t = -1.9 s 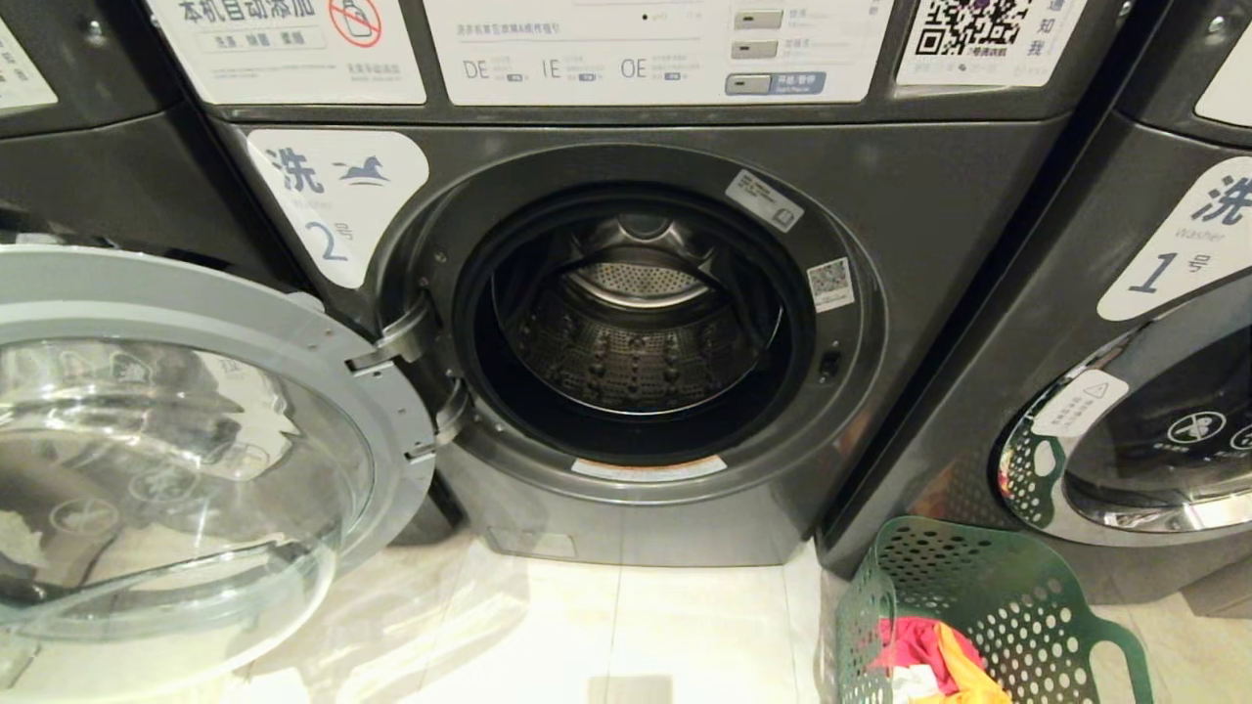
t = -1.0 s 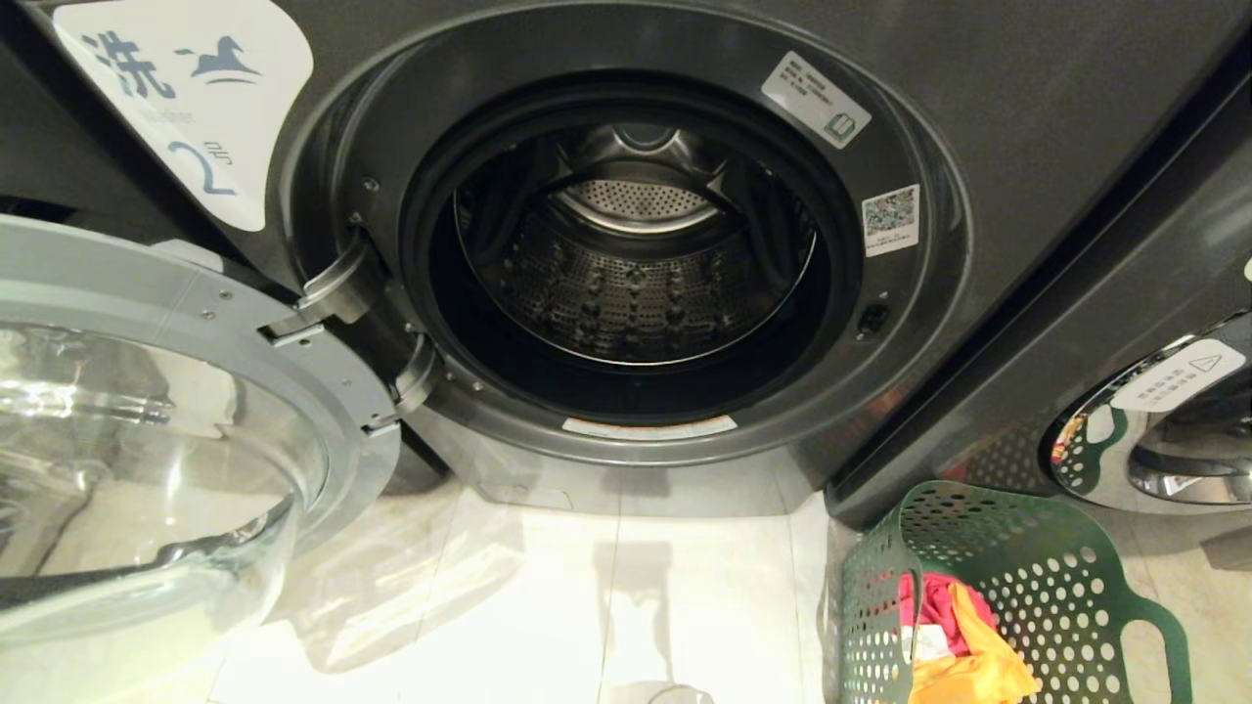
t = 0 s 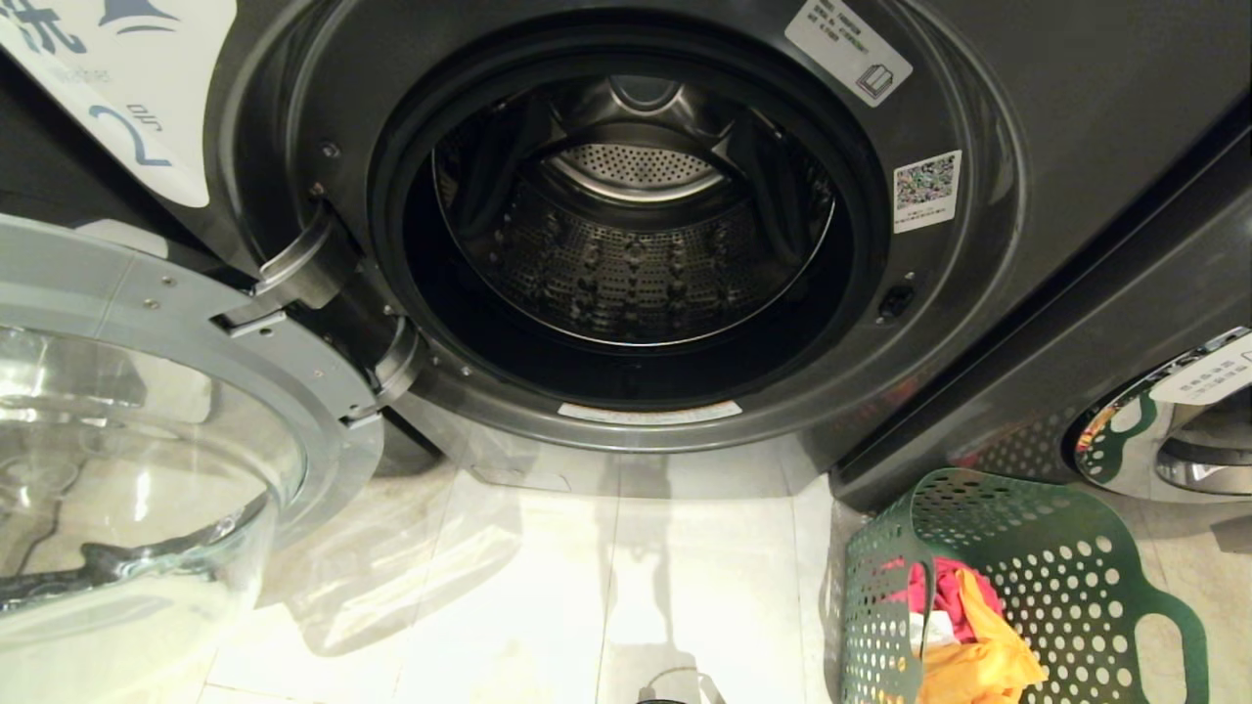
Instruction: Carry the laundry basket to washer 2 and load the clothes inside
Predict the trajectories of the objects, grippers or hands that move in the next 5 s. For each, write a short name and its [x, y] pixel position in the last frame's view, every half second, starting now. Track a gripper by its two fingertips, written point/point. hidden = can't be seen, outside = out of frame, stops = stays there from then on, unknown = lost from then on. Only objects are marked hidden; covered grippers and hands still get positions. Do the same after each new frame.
orange garment: [982, 653] [1010, 652] [1047, 649] stops
white shirt with blue print: [933, 630] [959, 630] [996, 630] stops
red garment: [945, 610] [969, 611] [1002, 612] stops
robot's right gripper: outside outside outside outside/[1090, 488] outside outside outside [1204, 677]/outside [1112, 664]/outside [1058, 667]/[1149, 693] [1015, 658]/[1094, 675]

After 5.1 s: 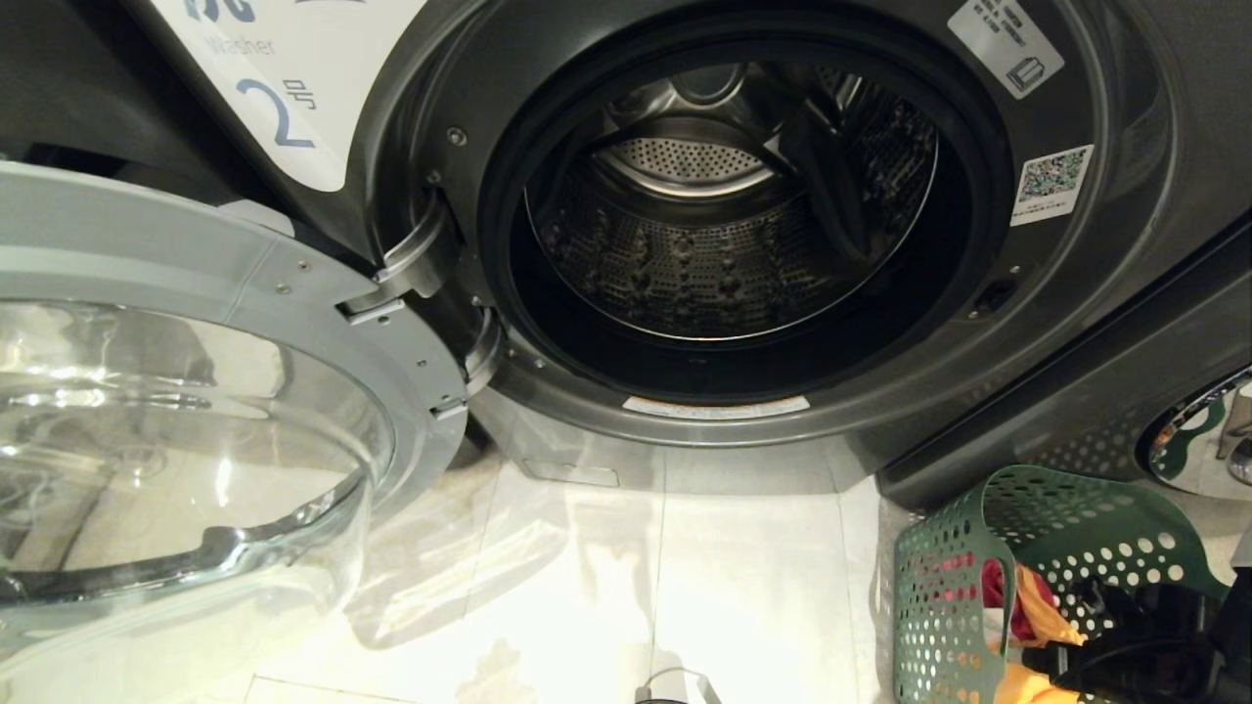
orange garment: [1047, 649] [1047, 649] [1047, 649] [1046, 650] [1042, 653] [1041, 655] [1041, 653] [1061, 653] [1105, 636] [1151, 618] [1197, 600]
white shirt with blue print: [996, 630] [996, 630] [996, 630] [996, 630] hidden hidden hidden [1017, 677] [1048, 670] [1082, 662] [1115, 655]
robot's right gripper: [1008, 656]/[1083, 672] [996, 655]/[1067, 691] [970, 616]/[1033, 662] [959, 610]/[1018, 658] [948, 622]/[1007, 669] [961, 641]/[998, 669] [985, 662]/[1003, 674] [1030, 673]/[1052, 689] [1122, 661]/[1141, 674] [1224, 692]/outside outside

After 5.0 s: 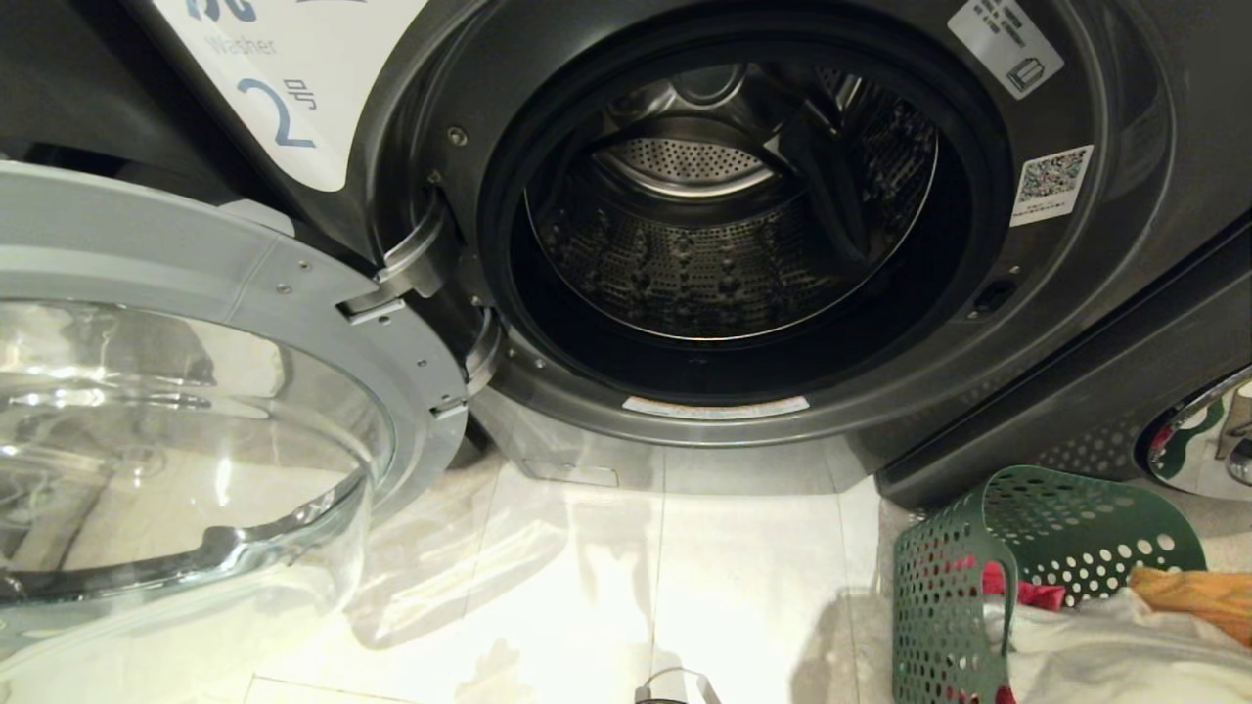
orange garment: [1197, 600] [1112, 550] [989, 494] [855, 438] [722, 381] [720, 365] [717, 347] [719, 345] [725, 352] [731, 362] [738, 376]
white shirt with blue print: [1115, 655] [1115, 642] [988, 581] [830, 507] [671, 434] [676, 408] [678, 390] [674, 384] [666, 386] stops
robot's right gripper: outside [1200, 595]/[1225, 587] [1074, 526]/[1091, 506] [822, 483]/[840, 464] [736, 311]/[754, 303] [713, 214]/[731, 211] [700, 157]/[718, 150] [715, 97]/[734, 88] [706, 120]/[724, 112] [705, 202]/[719, 195] [692, 219]/[741, 193]

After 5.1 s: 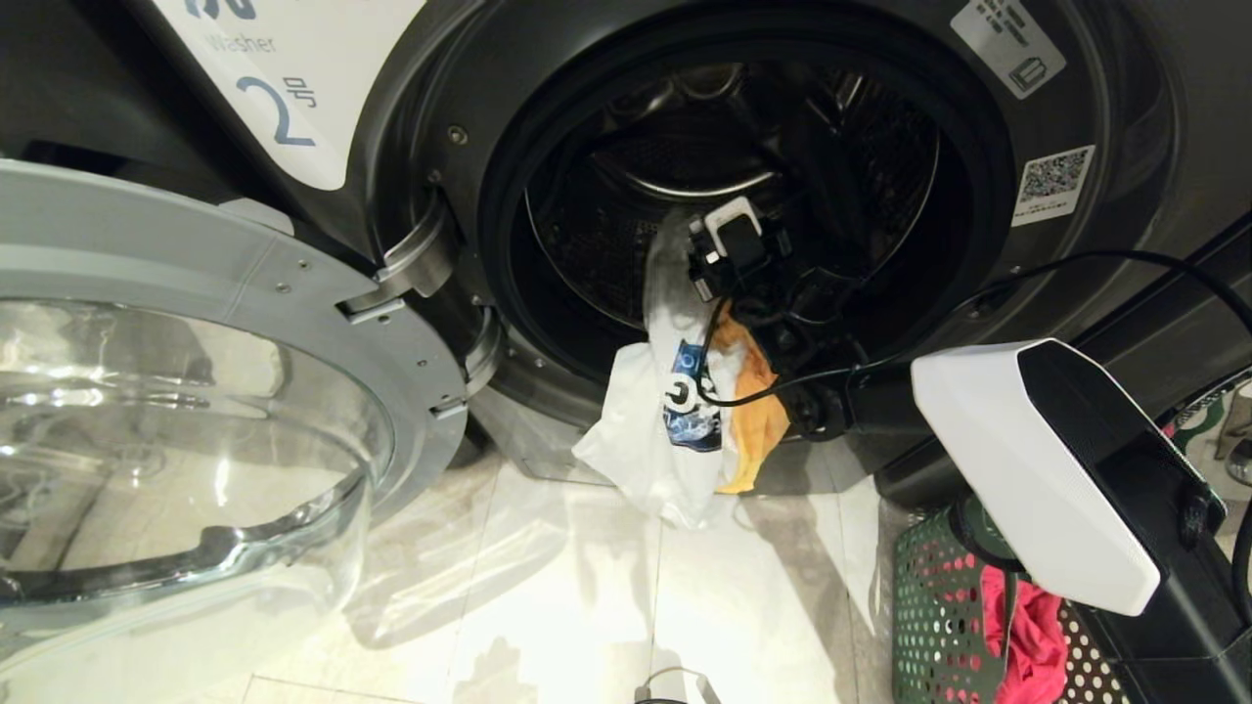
orange garment: [739, 377] [743, 376] [747, 375] [750, 374] [752, 373] [753, 372] [753, 372] [752, 372] [749, 368] [736, 353] [736, 306]
white shirt with blue print: [659, 387] [659, 393] [659, 399] [659, 399] [659, 399] [659, 399] [659, 399] [660, 398] [663, 394] [674, 382] [672, 322]
robot's right gripper: [687, 220]/[741, 193] [662, 259]/[733, 239] [645, 393]/[735, 372] [700, 448]/[795, 447] [676, 471]/[761, 472] [684, 446]/[760, 443] [683, 441]/[757, 435] [695, 432]/[733, 430] [708, 431]/[715, 430] [710, 353]/[718, 353] [702, 251]/[710, 251]

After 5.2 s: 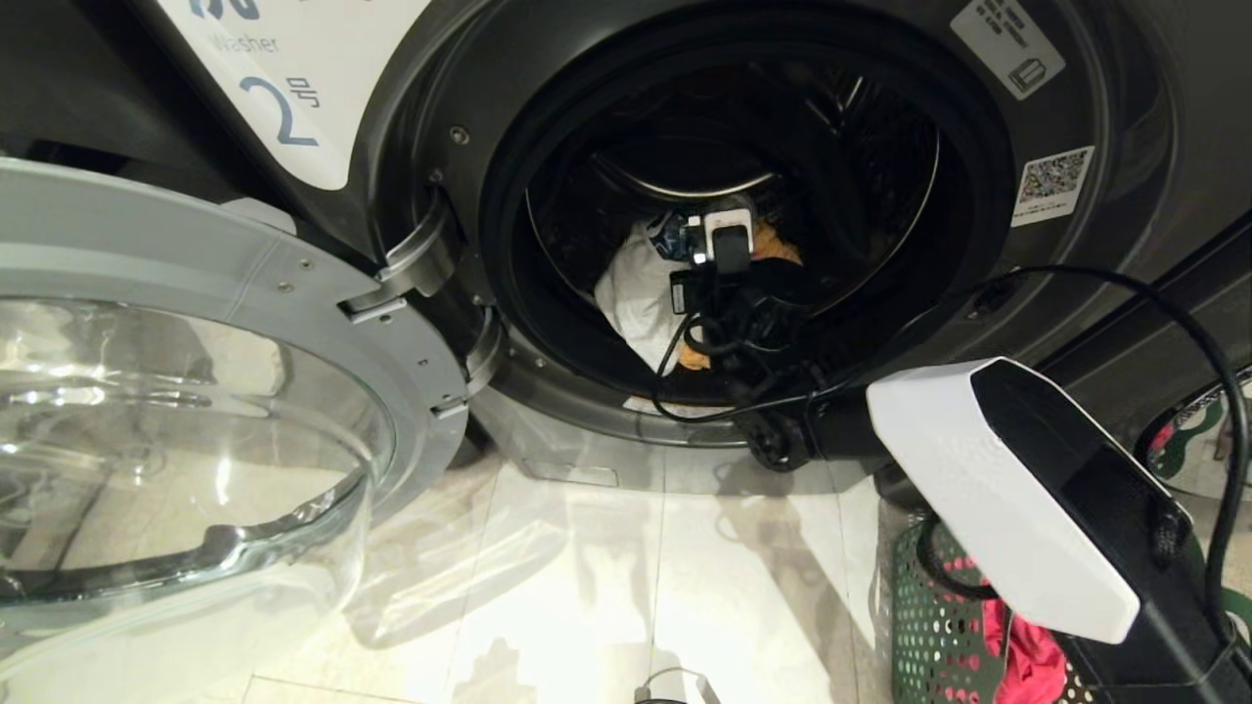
orange garment: [738, 284] [761, 254] [751, 297] stops
white shirt with blue print: [669, 293] [687, 257] [685, 274] stops
robot's right gripper: [710, 231]/[718, 231] [730, 206]/[739, 204] [712, 214]/[760, 203] [687, 249]/[757, 234] [681, 311]/[768, 289] [825, 601]/[929, 569] [1098, 640]/[1249, 696] outside [1166, 684]/outside [1021, 628]/[1098, 679] [1001, 603]/[1080, 643]

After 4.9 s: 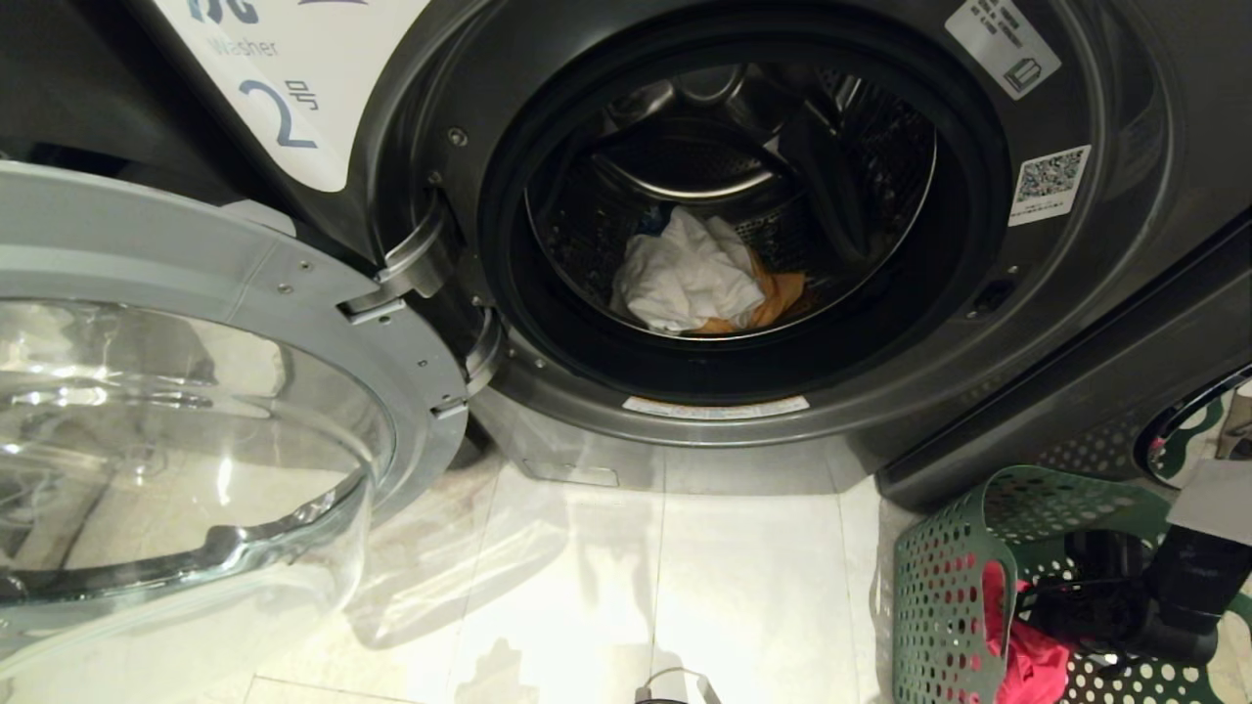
red garment: [1011, 634] [1011, 634] [1011, 634] [1008, 637] [1006, 638] [1009, 636] [1038, 625] [1088, 606] [1101, 573] [1082, 530] [1066, 493]
robot's right gripper: [1003, 605]/[1082, 647] [983, 588]/[1056, 621] [969, 604]/[1039, 636] [955, 610]/[1020, 643] [977, 618]/[1008, 634] [997, 626]/[1003, 629] [1030, 623]/[1038, 626] [1138, 582]/[1148, 584] outside outside [1177, 387]/[1185, 372]

